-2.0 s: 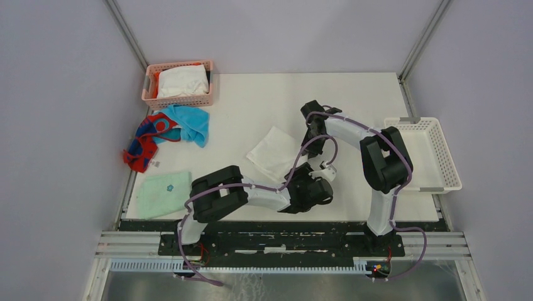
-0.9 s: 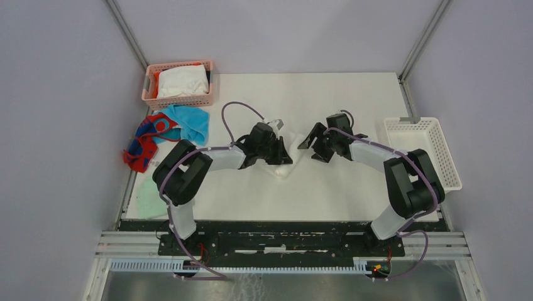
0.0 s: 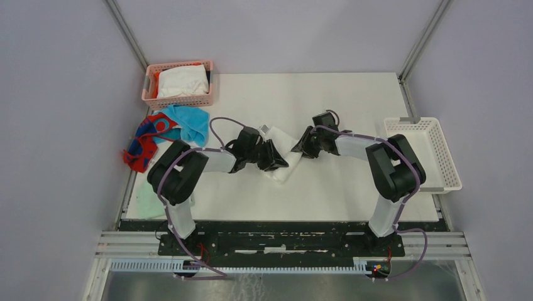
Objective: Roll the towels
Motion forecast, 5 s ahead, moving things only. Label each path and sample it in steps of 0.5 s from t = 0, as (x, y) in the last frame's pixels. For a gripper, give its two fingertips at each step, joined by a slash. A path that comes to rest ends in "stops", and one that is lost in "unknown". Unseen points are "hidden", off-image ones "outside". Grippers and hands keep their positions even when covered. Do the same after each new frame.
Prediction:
robot's left gripper: (284, 168)/(288, 166) (269, 176)/(281, 176) (290, 167)/(305, 175) (291, 170)/(301, 179) (292, 169)/(295, 171) (291, 166)/(294, 166) (293, 167)/(296, 167) (293, 168)/(296, 167) (285, 171)/(291, 169) (281, 171)/(297, 177) (286, 166)/(300, 176)
robot's right gripper: (294, 150)/(298, 153) (300, 155)/(305, 157) (304, 157)/(309, 159) (303, 156)/(308, 159) (300, 150)/(309, 155) (297, 144)/(312, 153) (297, 139)/(313, 150) (301, 146)/(313, 153) (303, 151)/(306, 153) stops

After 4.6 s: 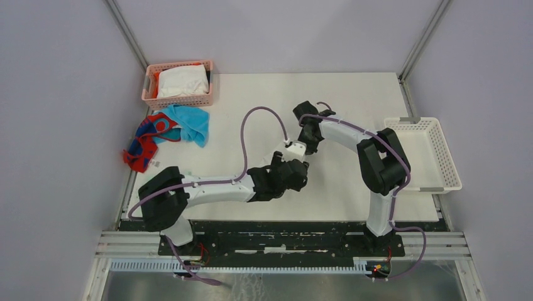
robot's left gripper: (281, 167)/(298, 174) (287, 166)/(299, 176) (288, 168)/(292, 171) (287, 164)/(291, 165) (293, 165)/(297, 165) (295, 166)/(298, 166) (295, 166)/(298, 166) (276, 171)/(291, 172) (286, 164)/(302, 173) (284, 169)/(295, 178) (284, 172)/(289, 175)
robot's right gripper: (300, 152)/(304, 154) (300, 152)/(304, 154) (298, 151)/(303, 153) (294, 142)/(309, 150) (295, 145)/(310, 154) (301, 145)/(315, 155) (305, 147)/(311, 151) (299, 151)/(304, 153) (298, 152)/(302, 154) (297, 152)/(302, 154) (290, 149)/(302, 154)

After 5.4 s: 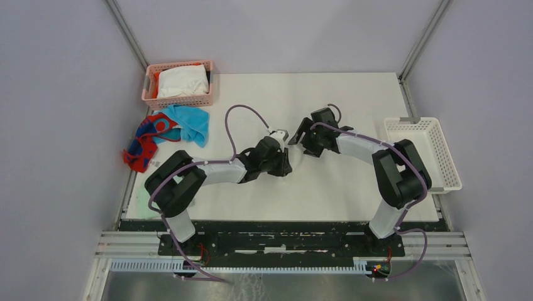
robot's left gripper: (287, 169)/(292, 171) (289, 171)/(294, 171) (275, 171)/(291, 175) (289, 162)/(305, 171) (285, 170)/(295, 176) (286, 165)/(302, 174) (289, 167)/(302, 177) (283, 166)/(295, 174) stops
robot's right gripper: (291, 142)/(304, 151) (294, 142)/(304, 149) (298, 147)/(306, 150) (300, 148)/(307, 152) (299, 148)/(307, 152) (298, 149)/(306, 152) (298, 150)/(305, 153) (296, 149)/(303, 152) (293, 149)/(304, 154) (290, 151)/(303, 159) (289, 154)/(296, 159)

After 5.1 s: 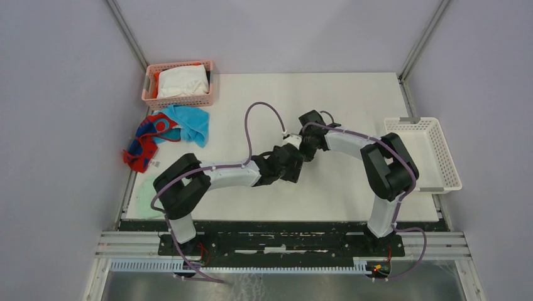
white towel: hidden (316, 166) (375, 148) (408, 158) (414, 166) (414, 175) (416, 183) (419, 187) stops
robot's left gripper: (283, 167)/(298, 173) (247, 139)/(267, 141) (225, 144)/(246, 147) (227, 147)/(247, 149) (229, 148)/(249, 151) (230, 150)/(250, 152) (230, 150)/(251, 153) (231, 150)/(251, 153) (231, 150)/(251, 153) (225, 147)/(246, 149) (194, 137)/(214, 132)
robot's right gripper: (290, 154)/(297, 159) (315, 148)/(323, 153) (386, 130)/(391, 138) (425, 147)/(428, 156) (429, 154)/(432, 164) (426, 171)/(430, 180) (425, 186)/(429, 194) (425, 188)/(430, 198) (427, 181)/(435, 198) (414, 146)/(426, 167) (355, 130)/(372, 139)

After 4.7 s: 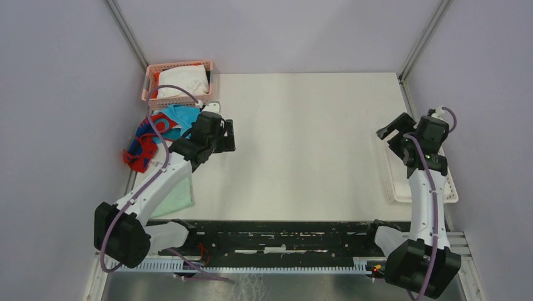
light blue towel: (185, 125) (185, 125) (194, 126) (224, 141) (259, 160) (275, 168) (274, 167) (280, 165) stops
red and blue patterned towel: (147, 141) (147, 141) (149, 143) (170, 143) (197, 144) (210, 143) (210, 140) (176, 127) (153, 117) stops
robot's left gripper: (210, 143)/(231, 141) (188, 131)/(203, 124) (215, 127)/(215, 127) (282, 143)/(293, 145) (238, 147)/(253, 145) (219, 145)/(232, 140) (215, 134)/(215, 134) (154, 91)/(156, 89) (203, 127)/(214, 124) (212, 145)/(224, 142) (215, 144)/(226, 141)
robot's right gripper: (379, 131)/(394, 146) (339, 134)/(356, 140) (330, 139)/(346, 142) (314, 146)/(329, 146) (287, 165)/(301, 160) (287, 176)/(299, 172) (297, 170)/(306, 170) (308, 166)/(317, 167) (296, 172)/(306, 168) (290, 199)/(298, 193) (292, 199)/(293, 198)

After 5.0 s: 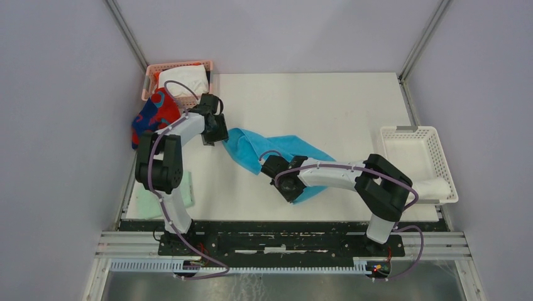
light blue towel: (281, 162) (281, 160) (274, 158) (250, 150) (250, 150) (252, 151) (251, 149) (249, 151) (259, 163) (264, 161) (270, 158)
robot's left gripper: (215, 144)/(226, 141) (221, 137)/(224, 137) (213, 126)/(213, 126) (207, 120)/(207, 120) (206, 126)/(206, 126) (206, 126)/(206, 126) (203, 125)/(203, 125) (180, 111)/(180, 111) (191, 126)/(191, 126) (213, 117)/(213, 117) (211, 123)/(211, 123)
robot's right gripper: (292, 199)/(293, 198) (295, 196)/(295, 196) (312, 167)/(312, 167) (290, 181)/(296, 176) (258, 187)/(264, 180) (258, 185)/(260, 182) (292, 174)/(292, 174) (318, 158)/(318, 158) (326, 149)/(326, 149) (331, 133)/(331, 133) (332, 135)/(332, 135)

